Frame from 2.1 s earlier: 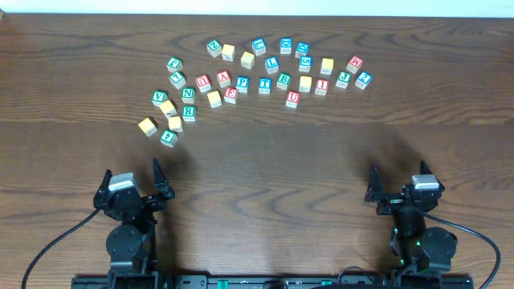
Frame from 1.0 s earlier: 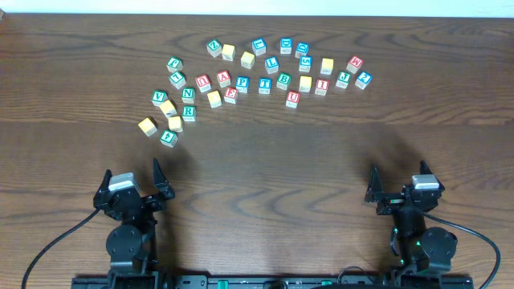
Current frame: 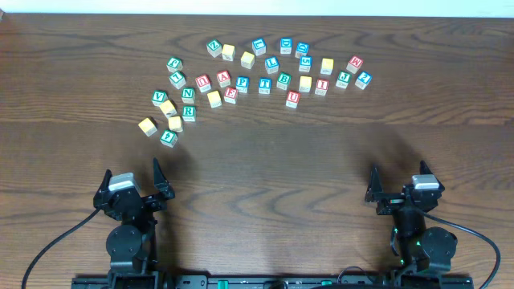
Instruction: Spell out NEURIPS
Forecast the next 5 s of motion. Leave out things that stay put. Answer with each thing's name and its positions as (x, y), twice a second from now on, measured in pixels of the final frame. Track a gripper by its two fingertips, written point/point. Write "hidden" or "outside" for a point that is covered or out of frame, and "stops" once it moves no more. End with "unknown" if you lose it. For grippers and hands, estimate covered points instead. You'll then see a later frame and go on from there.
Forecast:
robot's left gripper: (110, 170)/(154, 162) (110, 170)/(154, 162) (104, 160)/(150, 151) (95, 151)/(143, 142) (84, 146)/(135, 136) (81, 144)/(133, 134) (81, 127)/(133, 118) (84, 113)/(136, 105) (101, 88)/(151, 85) (118, 64)/(163, 61) (124, 68)/(167, 65)
robot's right gripper: (374, 164)/(419, 161) (374, 164)/(419, 161) (374, 164)/(419, 161) (374, 164)/(419, 161) (374, 164)/(419, 161) (376, 161)/(422, 158) (383, 149)/(432, 146) (377, 118)/(423, 111) (368, 91)/(408, 86) (344, 67)/(381, 61) (332, 80)/(365, 77)

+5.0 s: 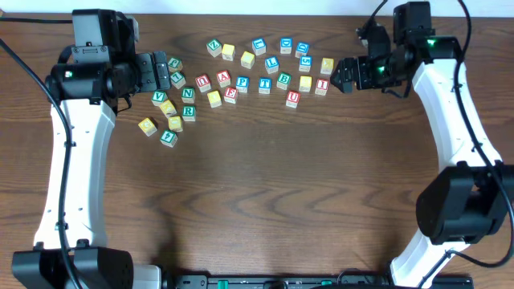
robot's left gripper: (124, 68)/(167, 65) (125, 71)/(167, 68) (125, 75)/(168, 72) (126, 77)/(168, 74) (124, 70)/(167, 67) (123, 69)/(166, 65) (121, 69)/(164, 66) (122, 69)/(164, 66) (130, 77)/(167, 69) (146, 87)/(176, 78) (177, 100)/(202, 96)
robot's right gripper: (332, 80)/(365, 76) (331, 84)/(364, 81) (329, 84)/(361, 82) (305, 61)/(337, 56) (289, 68)/(318, 66) (262, 67)/(288, 66) (267, 57)/(290, 58) (263, 60)/(284, 61) (248, 65)/(269, 65) (248, 73)/(270, 72) (270, 74)/(293, 75)

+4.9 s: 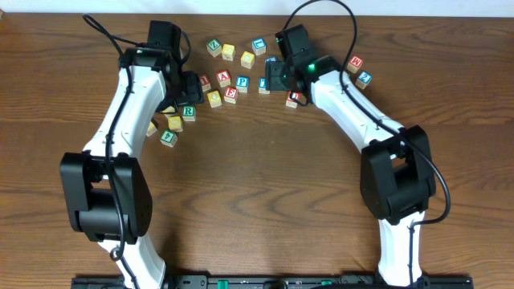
robot's left gripper: (176, 100)/(201, 95) (182, 99)/(207, 95) (182, 97)/(207, 94) (182, 91)/(208, 88) (182, 80)/(207, 79) (182, 72)/(207, 71) (176, 86)/(199, 85) (183, 91)/(202, 91) (188, 95)/(200, 95) (188, 93)/(198, 93) (190, 91)/(201, 91)

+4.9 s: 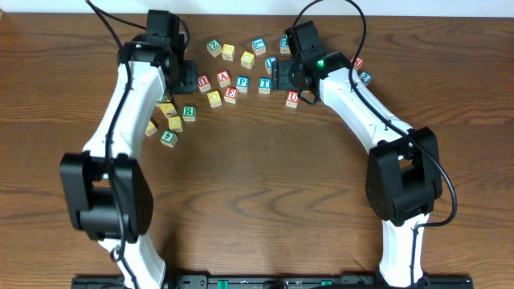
green N block: hidden (214, 119) hidden hidden hidden hidden hidden hidden hidden hidden (241, 127)
robot's left gripper: (184, 83)/(195, 83) (216, 119)/(226, 119) (236, 122)/(246, 121) (240, 123)/(249, 122) (243, 127)/(252, 127) (243, 130)/(253, 129) (245, 128)/(254, 128) (244, 128)/(254, 128) (239, 128)/(259, 129) (225, 101)/(247, 101) (172, 98)/(196, 93)
robot's right gripper: (275, 76)/(301, 77) (287, 72)/(313, 74) (290, 73)/(316, 75) (289, 74)/(315, 76) (289, 74)/(316, 77) (289, 75)/(316, 77) (289, 75)/(316, 77) (289, 76)/(316, 78) (290, 76)/(316, 78) stops

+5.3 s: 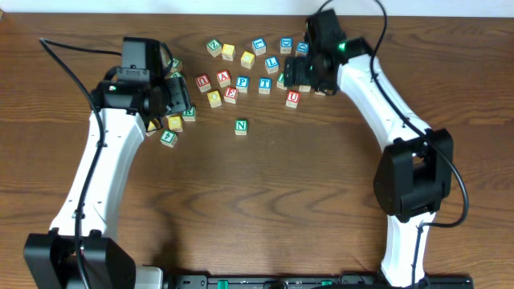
robot's left gripper: (159, 98)/(187, 93) (138, 57)/(169, 50) (138, 59)/(169, 53) (142, 63)/(172, 57) (145, 68)/(174, 62) (145, 69)/(174, 63) (145, 70)/(174, 64) (145, 70)/(175, 64) (152, 73)/(181, 68) (165, 66)/(193, 61) (174, 66)/(202, 62)
robot's right gripper: (286, 77)/(319, 80) (290, 46)/(321, 48) (284, 46)/(314, 47) (282, 47)/(312, 48) (281, 48)/(312, 49) (281, 49)/(313, 50) (283, 49)/(315, 50) (288, 48)/(319, 50) stops

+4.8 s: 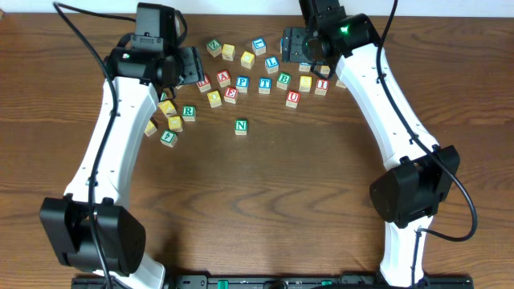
red E block: (230, 95) (230, 95) (230, 95) (230, 95) (230, 95) (230, 95) (230, 95) hidden hidden hidden (259, 118)
robot's left gripper: (172, 67)/(200, 63) (177, 67)/(204, 63) (210, 72)/(234, 72) (224, 76)/(246, 77) (229, 85)/(251, 87) (231, 85)/(251, 87) (232, 92)/(251, 94) (236, 94)/(247, 95) (236, 90)/(246, 91) (251, 104)/(262, 105) (259, 120)/(271, 122)
robot's right gripper: (287, 48)/(320, 51) (288, 49)/(321, 52) (290, 50)/(326, 53) (313, 49)/(348, 55) stops

